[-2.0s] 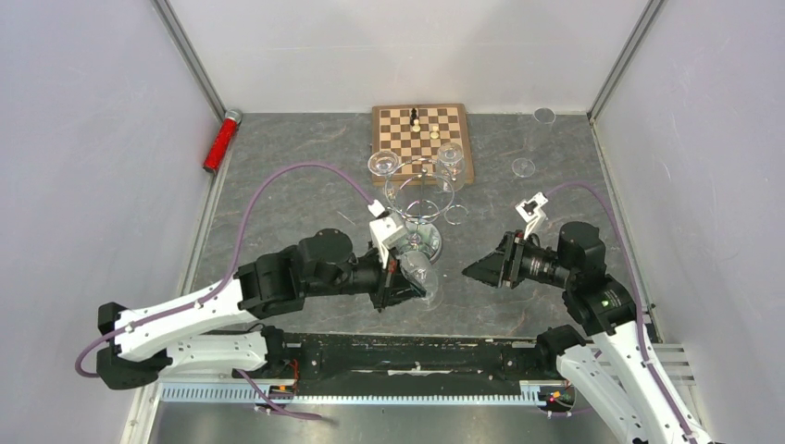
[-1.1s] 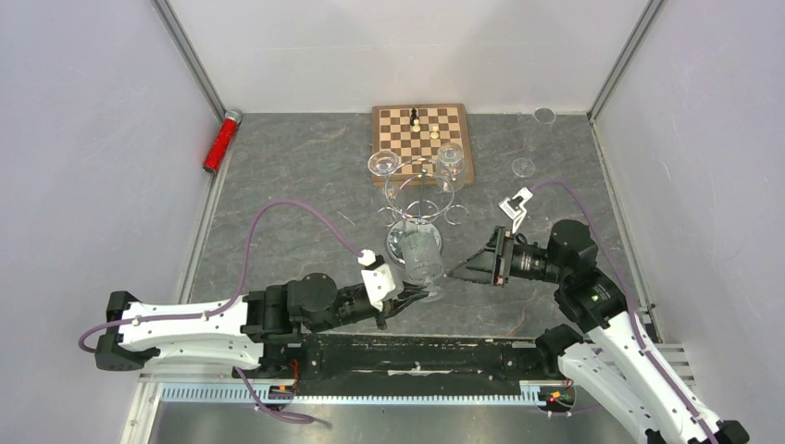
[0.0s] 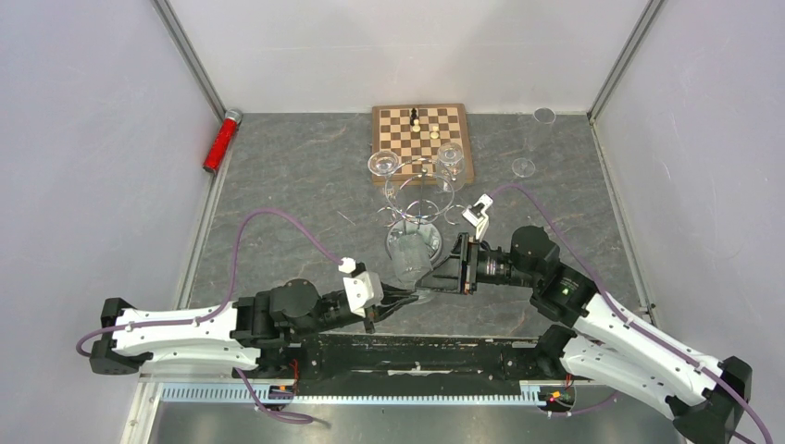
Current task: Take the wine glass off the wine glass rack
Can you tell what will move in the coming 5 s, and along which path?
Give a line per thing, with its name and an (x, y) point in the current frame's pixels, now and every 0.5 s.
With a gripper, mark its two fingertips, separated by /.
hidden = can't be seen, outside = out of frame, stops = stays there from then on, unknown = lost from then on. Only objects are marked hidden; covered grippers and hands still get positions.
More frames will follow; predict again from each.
clear ribbed wine glass: (412, 261) (412, 261) (412, 262) (411, 262) (413, 262) (421, 264) (433, 261) (442, 259) (441, 261) stops
robot's left gripper: (418, 294)/(418, 294) (419, 296)/(419, 296) (422, 298)/(422, 298) (424, 299)/(424, 299) (426, 284)/(432, 305) (415, 255)/(430, 284) (414, 250)/(435, 273) (405, 239)/(425, 247) (402, 247)/(420, 250) (404, 254)/(419, 255) (414, 254)/(415, 254)
robot's right gripper: (416, 284)/(420, 286) (414, 286)/(418, 288) (415, 290)/(416, 291) (415, 291)/(416, 292) (416, 292)/(417, 292) (423, 295)/(425, 294) (441, 286)/(443, 282) (452, 277)/(454, 271) (451, 276)/(452, 270) (446, 271)/(447, 265) (445, 271)/(446, 265)

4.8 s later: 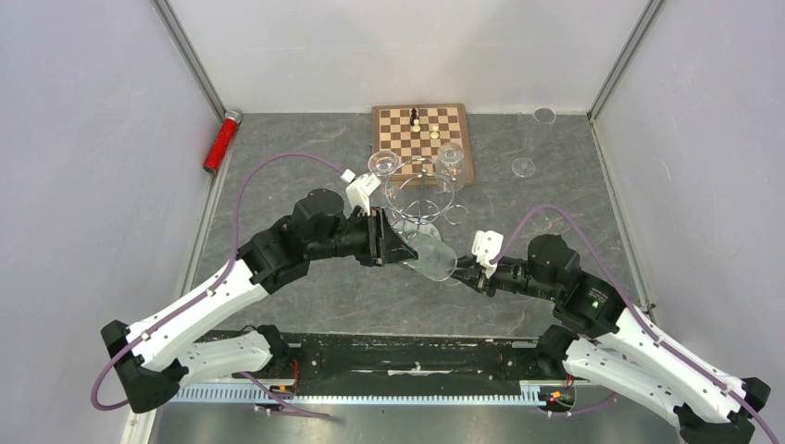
clear ribbed wine glass: (437, 260) (434, 261) (428, 268) (410, 286) (379, 279) (344, 235) (325, 212) (321, 198) (319, 182) stops
robot's left gripper: (410, 253)/(417, 254) (414, 252)/(414, 252) (408, 257)/(408, 257) (391, 277)/(391, 277) (360, 271)/(360, 271) (324, 223)/(324, 223) (304, 208)/(304, 208) (304, 192)/(304, 192) (303, 176)/(303, 176) (305, 179)/(305, 179) (300, 179)/(310, 176)
robot's right gripper: (444, 271)/(446, 264) (445, 272)/(447, 265) (442, 275)/(446, 262) (452, 258)/(461, 235) (455, 239)/(473, 219) (461, 223)/(485, 207) (460, 215)/(492, 200) (462, 210)/(497, 195) (459, 213)/(494, 196) stops

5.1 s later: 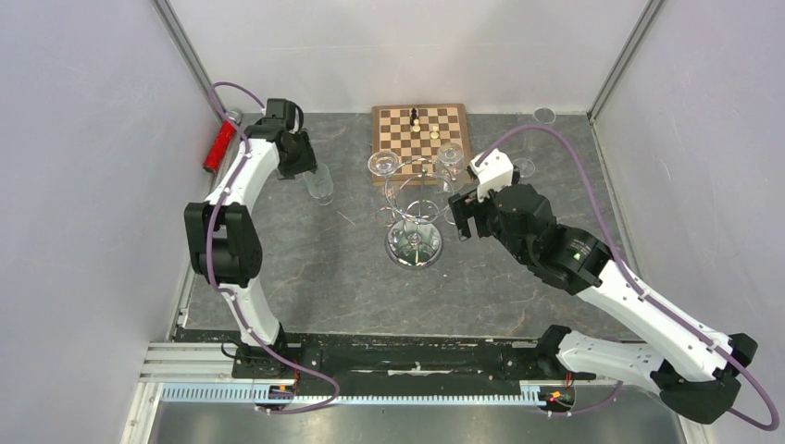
robot's left gripper: (295, 177)/(313, 171) (289, 179)/(314, 171) (300, 190)/(323, 184) (319, 214)/(340, 211) (328, 214)/(348, 212) stops
robot's right gripper: (455, 209)/(490, 191) (458, 165)/(495, 152) (467, 150)/(496, 146) (464, 145)/(481, 145) (455, 147)/(467, 147) (453, 146)/(461, 147) (452, 146)/(457, 147) (448, 150)/(452, 150) (448, 150)/(448, 150) (450, 149)/(450, 149) (456, 152)/(456, 152)

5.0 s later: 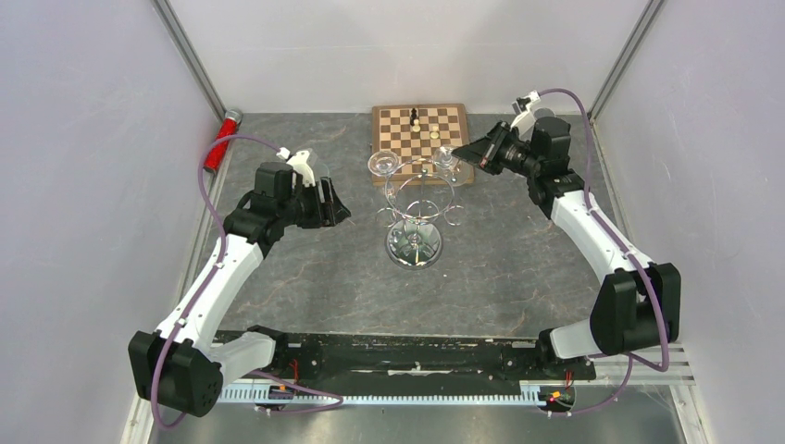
clear ribbed wine glass: (448, 163) (451, 159) (457, 155) (469, 149) (481, 147) (472, 154) (444, 170) (416, 186) (388, 190) (373, 194) (365, 196)
robot's left gripper: (328, 214)/(348, 213) (328, 214)/(348, 213) (328, 214)/(348, 213) (328, 215)/(351, 213) (325, 216)/(350, 215) (322, 207)/(344, 205) (333, 215)/(351, 210) (350, 214)/(359, 205) (358, 216)/(362, 206) stops
robot's right gripper: (455, 152)/(456, 152) (462, 146)/(462, 147) (464, 144)/(464, 145) (479, 135)/(479, 136) (491, 138)/(491, 138) (480, 148)/(480, 148) (444, 178)/(444, 178) (418, 201)/(419, 201) (388, 213)/(388, 212) (375, 220)/(375, 220) (368, 222)/(369, 221)

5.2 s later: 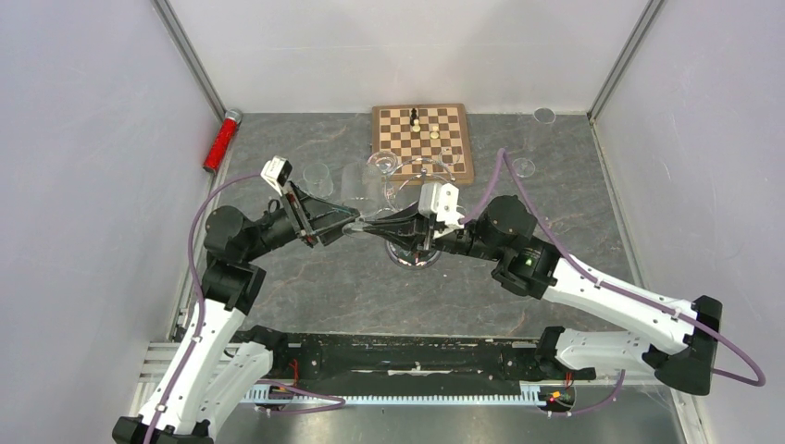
clear ribbed wine glass: (361, 195) (356, 195) (354, 193) (353, 190) (353, 190) (355, 195) (358, 204) (366, 227) (383, 264) (390, 289) (390, 292)
robot's left gripper: (361, 218)/(358, 210) (361, 219)/(358, 212) (360, 217)/(357, 212) (359, 213)/(355, 210) (359, 214)/(356, 212) (360, 219)/(358, 218) (363, 226)/(361, 225) (368, 244)/(367, 244) (376, 283)/(376, 284) (379, 310)/(379, 312) (379, 311)/(379, 313)
robot's right gripper: (365, 224)/(365, 223) (359, 224)/(360, 223) (358, 225)/(358, 224) (357, 222)/(357, 221) (356, 223)/(356, 221) (357, 231)/(361, 213) (374, 229)/(381, 202) (390, 233)/(400, 201) (398, 244)/(408, 212) (412, 252)/(416, 227) (416, 284)/(415, 262)

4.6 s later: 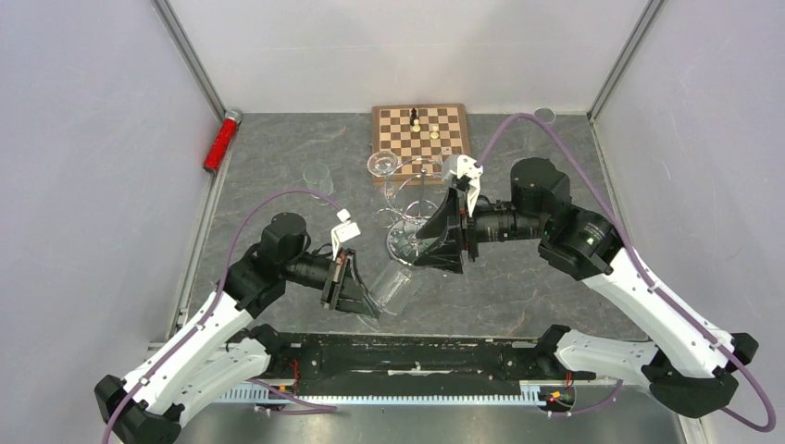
clear ribbed wine glass: (391, 293) (390, 292) (389, 292) (389, 293) (390, 298) (391, 298) (403, 297) (428, 285) (466, 263) (507, 232) (527, 208)
robot's left gripper: (379, 310)/(379, 312) (379, 311)/(379, 313) (378, 311)/(378, 313) (377, 312)/(377, 314) (376, 314)/(376, 316) (378, 314)/(378, 316) (381, 304)/(382, 311) (383, 289)/(389, 296) (376, 276)/(387, 284) (366, 265)/(379, 274) (357, 260)/(371, 269)
robot's right gripper: (413, 260)/(415, 236) (417, 288)/(415, 267) (413, 293)/(408, 275) (404, 294)/(401, 286) (402, 295)/(402, 294) (403, 296)/(403, 295) (414, 300)/(414, 300) (434, 290)/(434, 289) (468, 262)/(468, 262) (500, 230)/(500, 230) (523, 201)/(523, 201)

